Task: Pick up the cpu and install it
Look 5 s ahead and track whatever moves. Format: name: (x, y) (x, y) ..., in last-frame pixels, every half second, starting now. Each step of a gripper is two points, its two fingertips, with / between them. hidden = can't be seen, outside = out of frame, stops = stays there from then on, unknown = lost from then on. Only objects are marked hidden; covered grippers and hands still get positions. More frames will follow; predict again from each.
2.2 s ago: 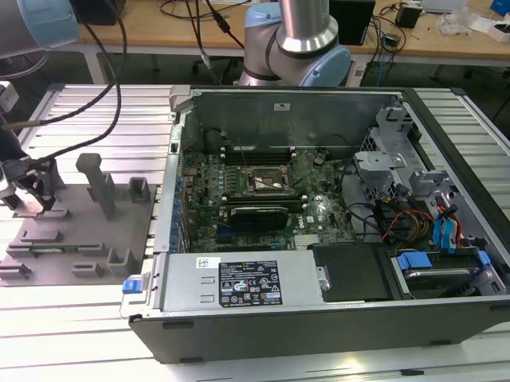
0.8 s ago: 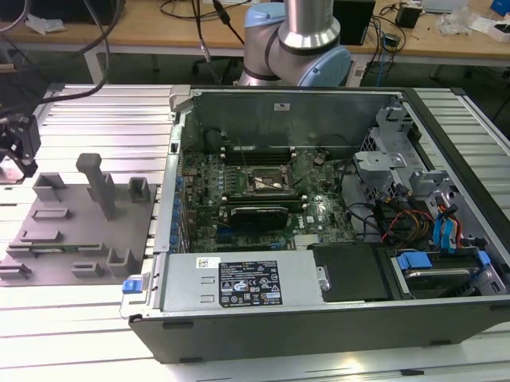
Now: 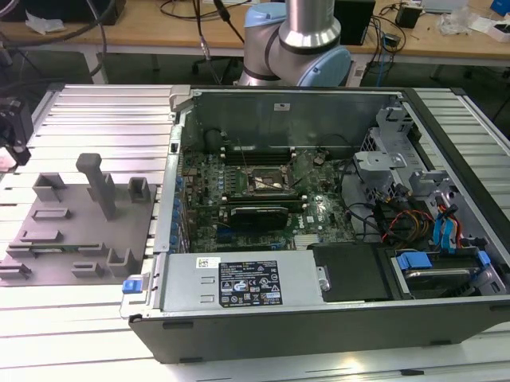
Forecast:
silver square CPU: (0, 161) (0, 154) (0, 147) hidden hidden hidden hidden hidden hidden hidden (3, 107)
gripper: (30, 166)/outside (24, 156)/outside (20, 150)/outside (17, 146)/outside (14, 140)/outside (9, 131)/outside (3, 121)/outside (0, 116)/outside (5, 116)/outside (20, 116)/outside (35, 116)/outside

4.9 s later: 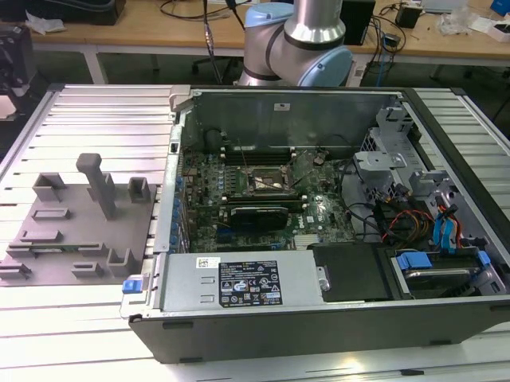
silver square CPU: (0, 107) (16, 107) (31, 107) (46, 107) (67, 107) (92, 107) (110, 107) (136, 107) (166, 107) (188, 107) (209, 107)
gripper: (33, 116)/outside (49, 116)/(13, 115) (59, 116)/(23, 115) (71, 116)/(35, 115) (92, 115)/(56, 115) (114, 115)/(79, 115) (134, 115)/(99, 115) (157, 115)/(123, 114) (184, 114)/(150, 114) (209, 114)/(175, 114) (228, 114)/(195, 114)

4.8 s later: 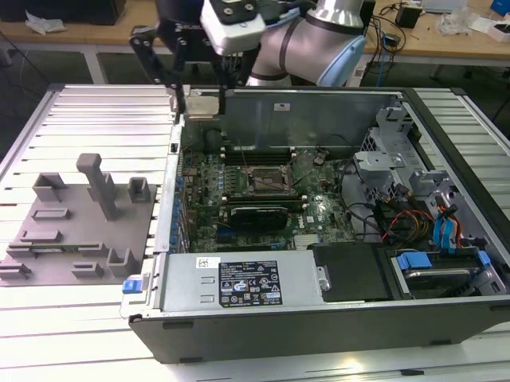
silver square CPU: (202, 107) (224, 107) (248, 107) (267, 107) (275, 111) (276, 117) (277, 124) (279, 130) (280, 137) (281, 143) (280, 145)
gripper: (220, 114)/(187, 114) (240, 114)/(207, 114) (267, 114)/(234, 113) (288, 113)/(255, 113) (289, 114)/(257, 113) (290, 119)/(258, 119) (293, 127)/(262, 127) (295, 135)/(265, 135) (296, 143)/(266, 143) (295, 148)/(266, 148) (294, 149)/(266, 149)

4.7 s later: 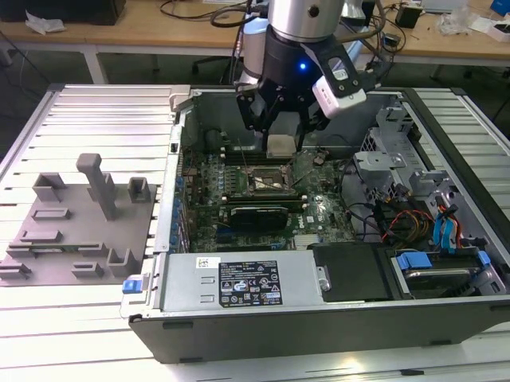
silver square CPU: (281, 146) (280, 144) (278, 143) (277, 143) (276, 147) (275, 150) stops
gripper: (295, 149)/(266, 149) (293, 148)/(265, 148) (292, 145)/(264, 145) (289, 146)/(263, 146) (288, 150)/(262, 150) (287, 153)/(261, 153) stops

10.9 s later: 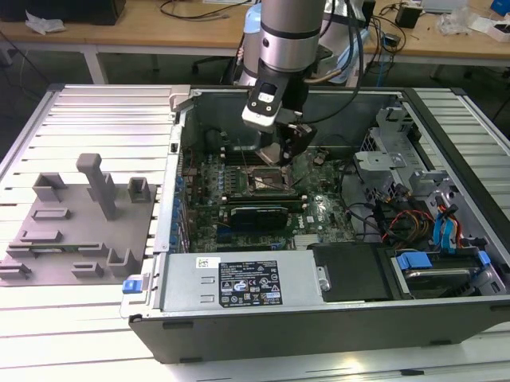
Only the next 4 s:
silver square CPU: (272, 154) (272, 154) (272, 154) (272, 155) (272, 155) (271, 157) (269, 159) (269, 162) (269, 164)
gripper: (283, 164)/(267, 149) (282, 165)/(269, 149) (281, 166)/(270, 149) (279, 166)/(272, 149) (278, 167)/(273, 150) (277, 168)/(272, 151) (275, 173)/(270, 155) (275, 174)/(270, 157) (274, 177)/(270, 160)

